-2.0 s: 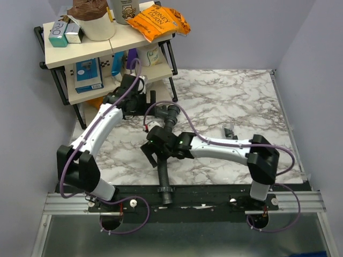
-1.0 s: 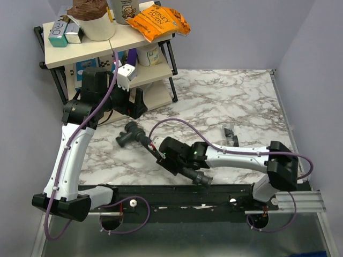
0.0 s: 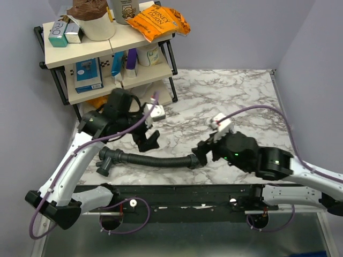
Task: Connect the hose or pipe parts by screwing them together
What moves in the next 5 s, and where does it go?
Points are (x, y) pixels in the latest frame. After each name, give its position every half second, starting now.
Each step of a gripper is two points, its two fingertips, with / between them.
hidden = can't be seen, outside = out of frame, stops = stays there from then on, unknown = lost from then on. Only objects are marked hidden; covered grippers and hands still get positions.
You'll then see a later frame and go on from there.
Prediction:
grey corrugated hose with tee fitting: (148, 161) (148, 161) (148, 161) (148, 161) (149, 161) (149, 162) (149, 162) (152, 160) (166, 147) (169, 133) (156, 133)
robot's left gripper: (154, 127)/(159, 145) (181, 146)/(181, 163) (190, 147)/(192, 164) (191, 151)/(192, 168) (192, 156)/(193, 171) (191, 159)/(193, 174) (188, 161)/(190, 175) (190, 161)/(191, 173) (204, 145)/(206, 157) (183, 80)/(191, 96) (167, 85)/(175, 101)
robot's right gripper: (193, 148)/(210, 135) (222, 141)/(241, 139) (236, 123)/(254, 129) (231, 125)/(249, 131) (231, 126)/(248, 131) (232, 126)/(249, 131) (232, 126)/(249, 131) (232, 126)/(249, 130) (235, 124)/(252, 129) (230, 127)/(246, 133) (216, 124)/(233, 126)

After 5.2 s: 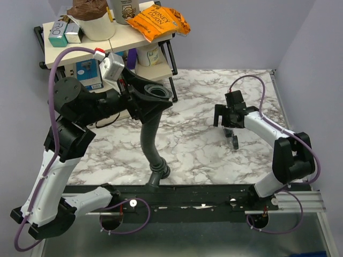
grey corrugated hose with tee fitting: (152, 133) (153, 130) (146, 130) (138, 137) (138, 141) (140, 140) (141, 141) (140, 144) (139, 146) stops
clear elbow pipe with grey nut: (231, 137) (231, 137) (230, 138) (225, 145) (223, 154) (223, 158) (224, 158) (227, 158) (228, 153) (220, 142) hidden
robot's left gripper: (164, 85)/(171, 100) (160, 81)/(166, 94) (145, 89)/(154, 108) (138, 94)/(149, 113) (138, 97)/(149, 116) (140, 95)/(151, 113) (142, 96)/(152, 115) (141, 99)/(151, 119) (139, 102)/(149, 123) stops
robot's right gripper: (215, 125)/(232, 126) (213, 121)/(231, 121) (216, 130)/(234, 131) (191, 143)/(207, 136) (199, 145)/(217, 144) (204, 156)/(221, 165) (210, 155)/(223, 169) (214, 152)/(225, 165) (215, 153)/(228, 164) (208, 148)/(218, 154) (200, 151)/(217, 155)

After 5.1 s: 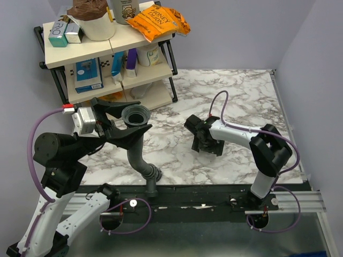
grey corrugated hose with tee fitting: (140, 147) (140, 146) (140, 145) (142, 146) (149, 139) (156, 123) (158, 128) (160, 132) (161, 137) (163, 144) (166, 149)
clear elbow pipe with grey nut: hidden hidden (208, 139) (210, 124) (222, 81) (229, 68) (212, 83) (194, 98) (176, 111) (161, 115) (161, 114)
robot's left gripper: (142, 103)/(152, 122) (142, 102)/(151, 122) (140, 101)/(150, 121) (144, 102)/(153, 121) (151, 118)/(155, 142) (157, 63)/(169, 85) (167, 105)/(173, 125) (171, 115)/(175, 136) (172, 114)/(175, 138) stops
robot's right gripper: (201, 150)/(218, 154) (202, 141)/(217, 147) (201, 142)/(214, 148) (205, 135)/(215, 138) (221, 73)/(232, 64) (208, 86)/(217, 68) (197, 103)/(203, 85) (165, 125)/(165, 106) (165, 126)/(163, 103) (154, 133)/(149, 112) (156, 136)/(150, 114)

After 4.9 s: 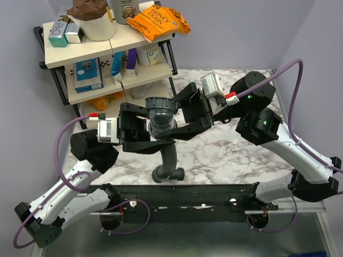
clear elbow pipe with grey nut: (162, 115) (161, 111) (164, 109) (166, 108) (165, 108) (162, 109) (159, 111) (157, 109) (157, 109) (164, 111) (166, 111)
robot's right gripper: (156, 135)/(151, 114) (153, 131)/(149, 111) (156, 129)/(153, 109) (156, 127)/(153, 105) (153, 129)/(149, 108) (154, 134)/(147, 113) (151, 135)/(143, 114) (152, 133)/(143, 114) (153, 135)/(144, 117) (157, 134)/(150, 115) (157, 133)/(151, 113)

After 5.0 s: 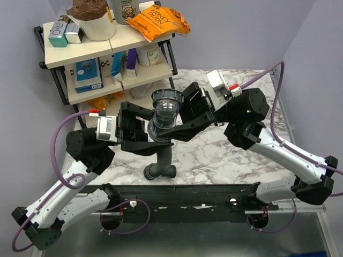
grey corrugated hose with tee fitting: (162, 150) (160, 149) (159, 145) (158, 141) (157, 137) (156, 135) (153, 134) (151, 134) (148, 134) (146, 133) (145, 130)
clear elbow pipe with grey nut: (166, 111) (170, 107) (171, 102) (171, 97) (170, 90) (164, 82) (155, 76) (146, 74) (139, 72) (136, 72) (132, 70)
robot's left gripper: (172, 117)/(172, 142) (171, 113)/(172, 137) (170, 109)/(172, 133) (168, 102)/(173, 125) (165, 96)/(173, 118) (158, 87)/(170, 107) (151, 84)/(165, 101) (146, 82)/(161, 96) (138, 80)/(155, 93) (134, 79)/(152, 92) (137, 80)/(154, 95)
robot's right gripper: (157, 133)/(151, 113) (157, 128)/(154, 109) (157, 124)/(155, 106) (155, 118)/(157, 100) (151, 110)/(157, 94) (142, 98)/(154, 87) (136, 91)/(152, 84) (133, 86)/(151, 82) (123, 91)/(147, 84) (119, 94)/(146, 85) (123, 98)/(151, 87)

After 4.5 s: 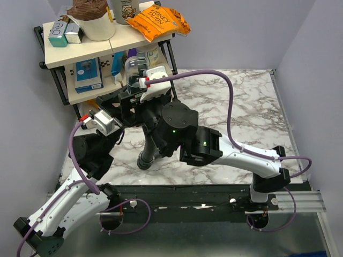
grey corrugated hose with tee fitting: (146, 133) (145, 130) (141, 125) (139, 124) (149, 137) (150, 143) (149, 145) (150, 145) (150, 145) (150, 143) (150, 139)
clear elbow pipe with grey nut: (136, 72) (131, 70) (125, 67) (123, 68) (138, 84) (141, 94) (141, 98) (144, 98) (147, 98) (148, 97) (145, 95)
robot's left gripper: (134, 79)/(152, 92) (137, 80)/(155, 95) (122, 73)/(141, 83) (126, 76)/(143, 86) (148, 93)/(156, 112) (150, 102)/(154, 124) (151, 103)/(154, 126) (155, 103)/(158, 125) (155, 104)/(158, 126) (155, 100)/(160, 122) (150, 95)/(159, 116)
robot's right gripper: (120, 94)/(147, 85) (123, 98)/(151, 88) (146, 113)/(170, 90) (153, 115)/(173, 87) (176, 113)/(182, 79) (160, 119)/(153, 89) (153, 121)/(138, 93) (152, 121)/(132, 95) (147, 116)/(134, 101) (147, 112)/(140, 96) (137, 112)/(139, 93)

